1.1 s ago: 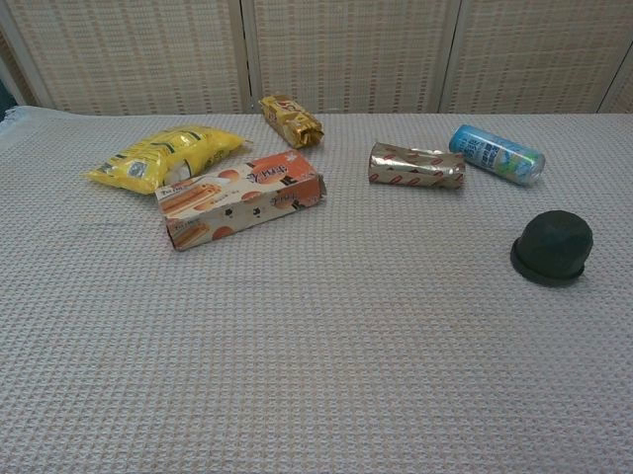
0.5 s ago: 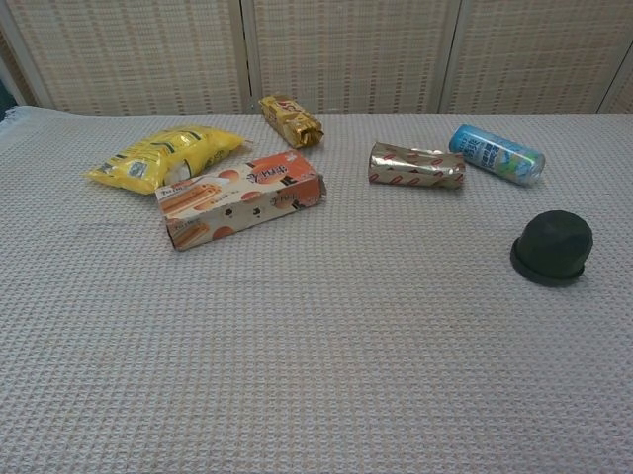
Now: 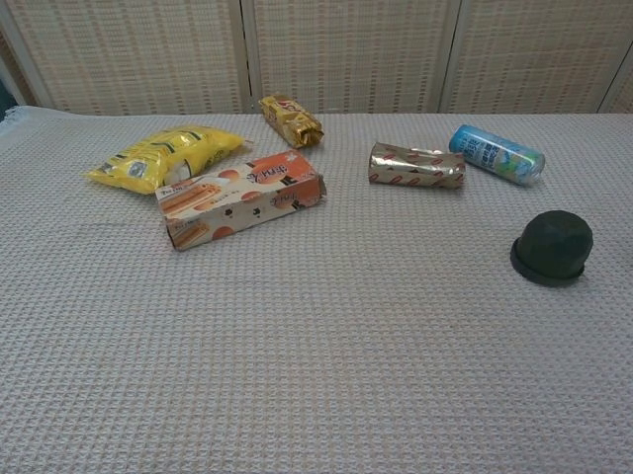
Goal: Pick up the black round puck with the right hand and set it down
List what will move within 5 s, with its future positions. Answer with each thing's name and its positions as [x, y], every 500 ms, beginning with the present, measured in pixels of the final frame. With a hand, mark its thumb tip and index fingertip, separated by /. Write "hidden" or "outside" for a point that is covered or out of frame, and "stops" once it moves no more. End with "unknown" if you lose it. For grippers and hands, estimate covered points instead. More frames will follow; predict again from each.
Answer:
black domed dice cup cover: [554, 245] [554, 245] [554, 245] [554, 245] [556, 246] [566, 216] hidden hidden hidden [618, 118] [617, 220]
black round dice tray: [547, 260] [547, 260] [547, 260] [547, 260] [548, 261] [557, 230] hidden hidden hidden [598, 130] [610, 235]
five-fingered robot hand: outside [628, 258]/[574, 164] [585, 258]/[537, 183] [559, 270]/[515, 201] [555, 277]/[518, 223] [562, 247]/[534, 199] outside outside outside [621, 152]/[594, 84] [625, 254]/[589, 200]

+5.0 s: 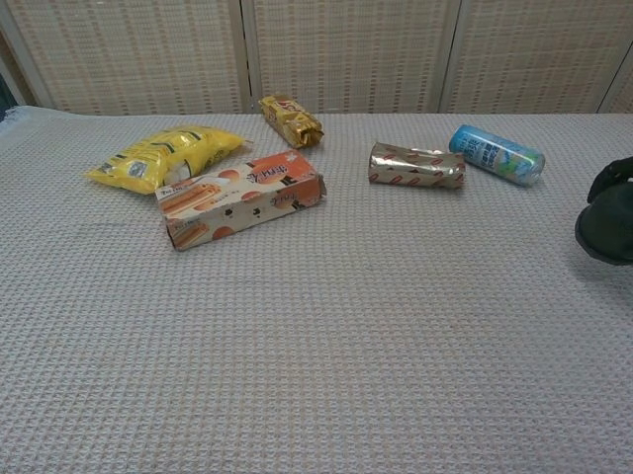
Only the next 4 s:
black domed dice cup cover: [617, 220] [599, 241] [609, 248] [611, 249] [611, 249] [611, 246] [605, 224] hidden hidden
black round dice tray: [610, 235] [593, 256] [603, 263] [605, 264] [605, 264] [604, 263] stops
five-fingered robot hand: [625, 254]/[589, 200] [601, 271]/[568, 225] [617, 275]/[572, 212] [627, 270]/[573, 199] [631, 265]/[577, 199] [631, 248]/[595, 212] [631, 226]/[593, 191] outside outside

